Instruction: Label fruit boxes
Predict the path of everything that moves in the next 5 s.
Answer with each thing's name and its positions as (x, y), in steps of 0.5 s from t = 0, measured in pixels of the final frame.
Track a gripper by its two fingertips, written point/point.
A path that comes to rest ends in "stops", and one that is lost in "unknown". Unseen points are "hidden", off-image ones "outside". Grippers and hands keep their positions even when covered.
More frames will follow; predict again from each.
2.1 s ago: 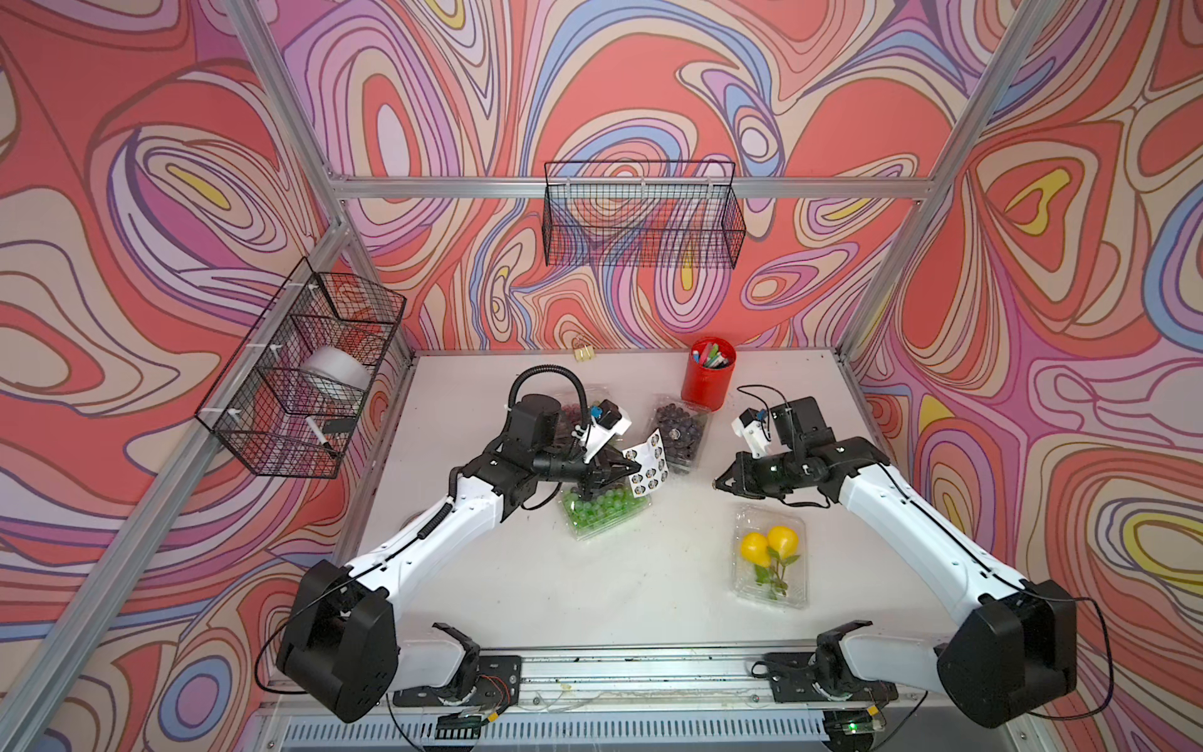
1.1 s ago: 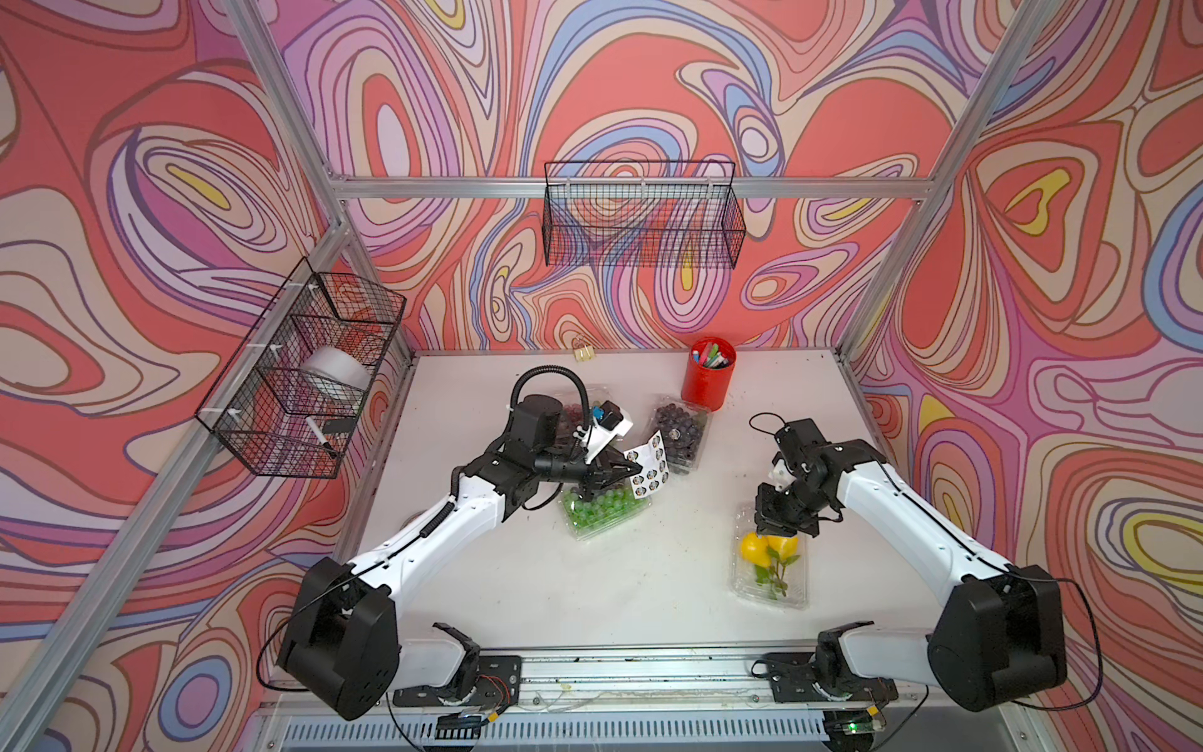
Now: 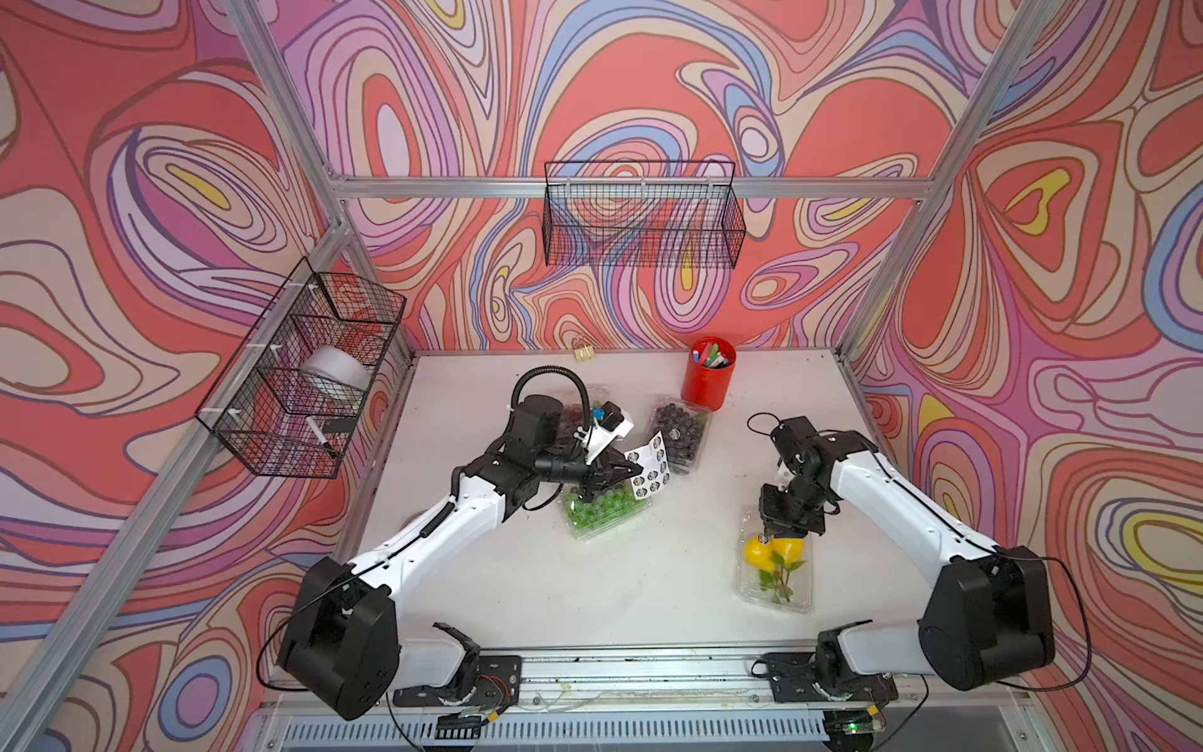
robot's right gripper: (767, 533)/(775, 535) (733, 470)/(746, 472) (700, 469)/(704, 454) (675, 489)/(674, 473) (674, 482)/(673, 480) (671, 471)/(671, 471) stops

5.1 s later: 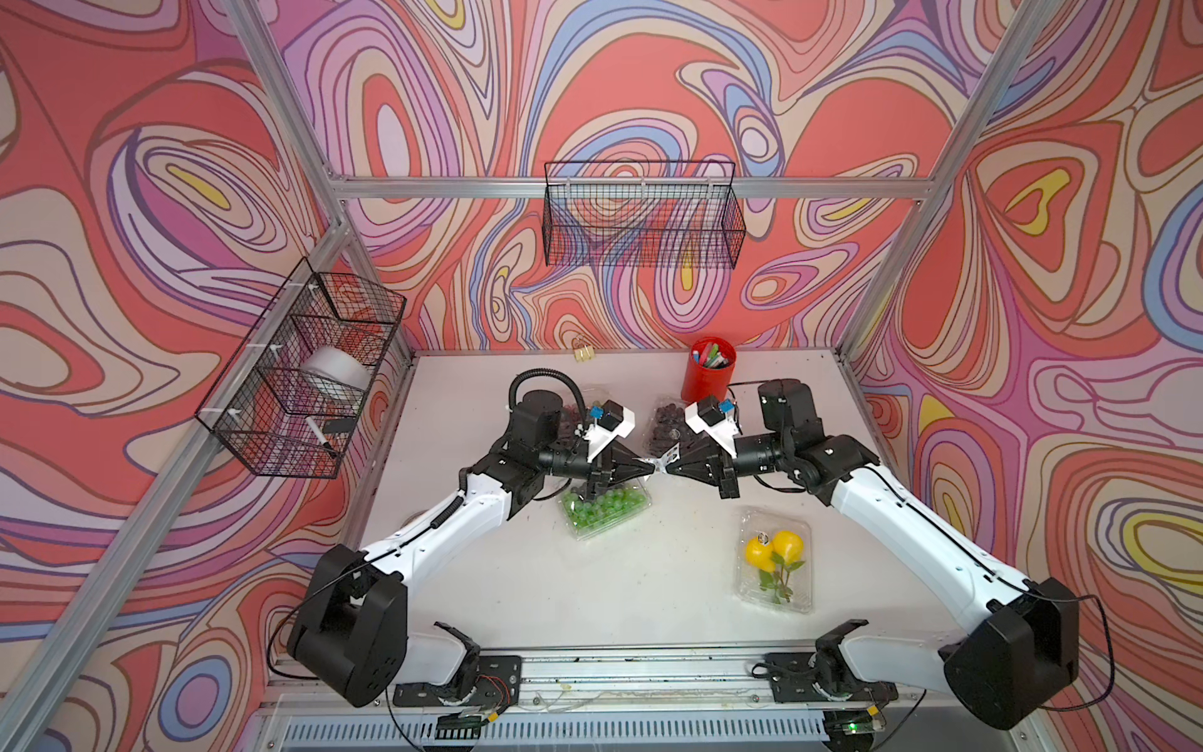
white sticker sheet: (658, 461) (655, 446) (652, 434) (652, 434) (650, 432) (651, 432) (652, 434) (653, 433) (646, 428) (606, 407) (571, 414)
small round fruit sticker: (671, 464) (673, 454) (674, 446) (670, 446) (667, 446) (667, 446) (667, 446) (667, 450) (664, 458) (648, 464) (619, 477)
robot's left gripper: (653, 469)/(653, 469) (650, 464)/(650, 464) (650, 453)/(650, 453) (650, 452)/(650, 452) (651, 453)/(651, 453) (651, 453)/(651, 453) (651, 453)/(651, 453) (651, 454)/(651, 454) (651, 450)/(651, 450) (612, 426)/(612, 426) (568, 427)/(568, 427)
robot's right gripper: (667, 468)/(667, 468) (685, 466)/(688, 456) (685, 458)/(690, 445) (667, 448)/(670, 435) (662, 449)/(665, 438) (663, 445)/(664, 442) (663, 444)/(663, 444) (664, 453)/(664, 453) (667, 461)/(667, 461) (649, 465)/(650, 465) (609, 477)/(609, 477)

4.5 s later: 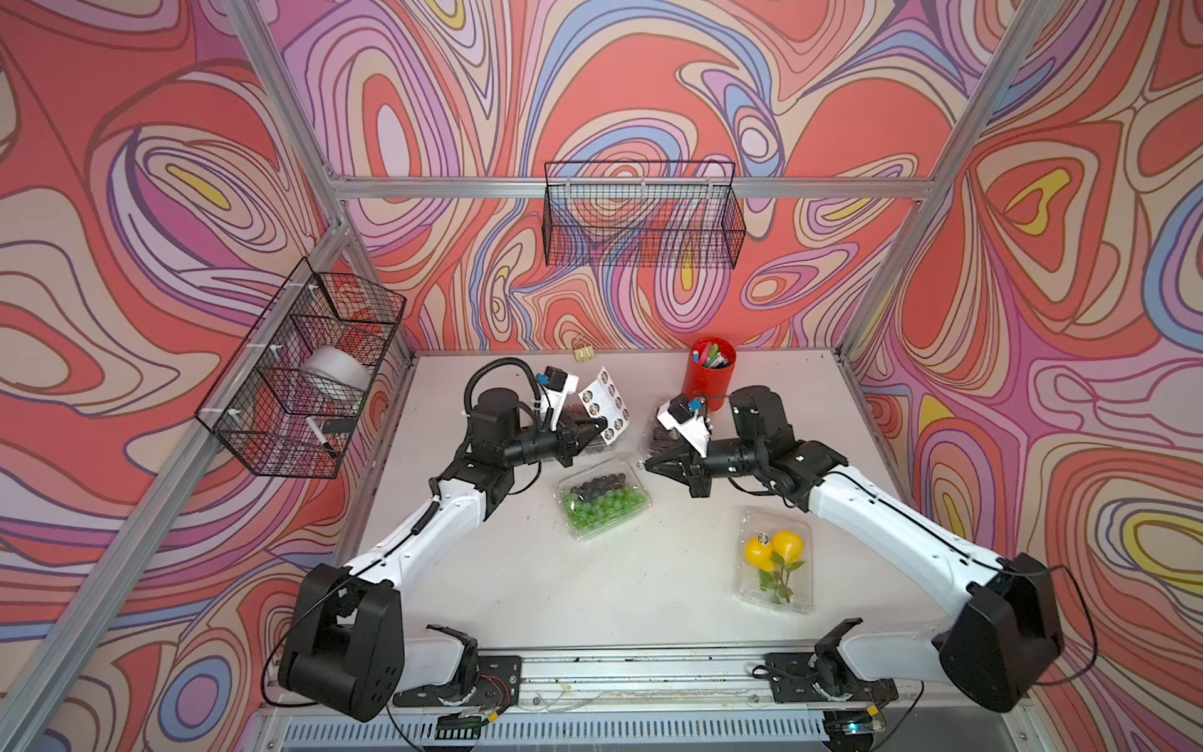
white sticker sheet: (603, 406) (569, 414) (560, 419) (560, 419) (560, 420) (560, 421) (560, 421) (561, 421) (571, 421) (599, 423) (606, 424)
small round fruit sticker: (647, 464) (617, 478) stops
robot's left gripper: (606, 423)/(606, 423) (568, 428)/(568, 428) (564, 431)/(564, 431) (564, 431)/(564, 431) (564, 431)/(564, 431) (564, 433)/(564, 433) (563, 435)/(563, 435) (563, 436)/(563, 436) (570, 432)/(570, 432) (599, 444)/(599, 444) (604, 446)/(604, 446)
robot's right gripper: (646, 466)/(646, 466) (608, 477)/(608, 477) (619, 481)/(619, 480) (623, 480)/(623, 480) (624, 479)/(625, 479) (626, 478)/(632, 474) (628, 469)/(632, 466) (627, 479)/(629, 478) (629, 460)/(637, 453) (626, 453)/(637, 435) (633, 457)/(638, 435)

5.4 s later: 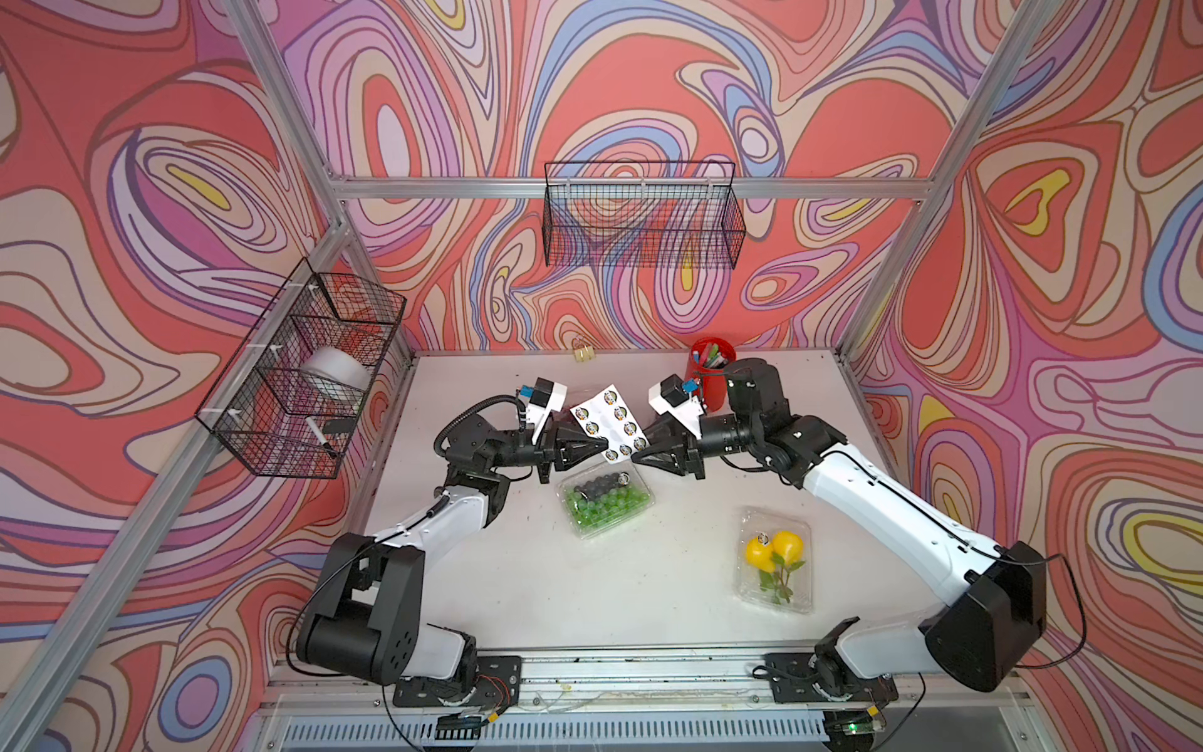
robot's right gripper: (632, 457)/(633, 442) (633, 451)/(632, 444) (634, 452)/(634, 452) (633, 445)/(633, 445) (631, 448)/(631, 448) (630, 446)/(630, 446) (634, 446)/(634, 446) (639, 446)/(639, 446) (640, 442)/(640, 442) stops

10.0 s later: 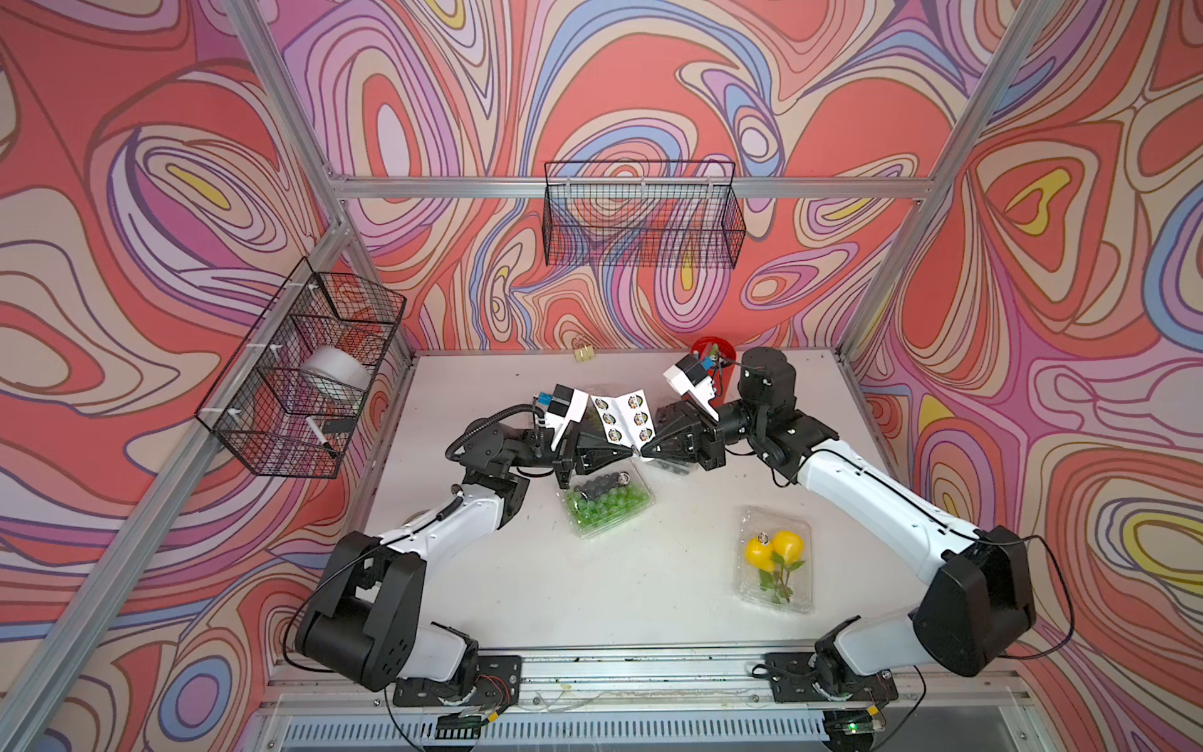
robot's right gripper: (641, 451)/(641, 451) (637, 447)/(637, 447) (637, 440)/(637, 440) (642, 434)/(642, 434) (642, 434)/(642, 434) (649, 431)/(648, 425) (676, 426)/(680, 413) (650, 444)/(652, 430) (642, 446)/(643, 435) stops

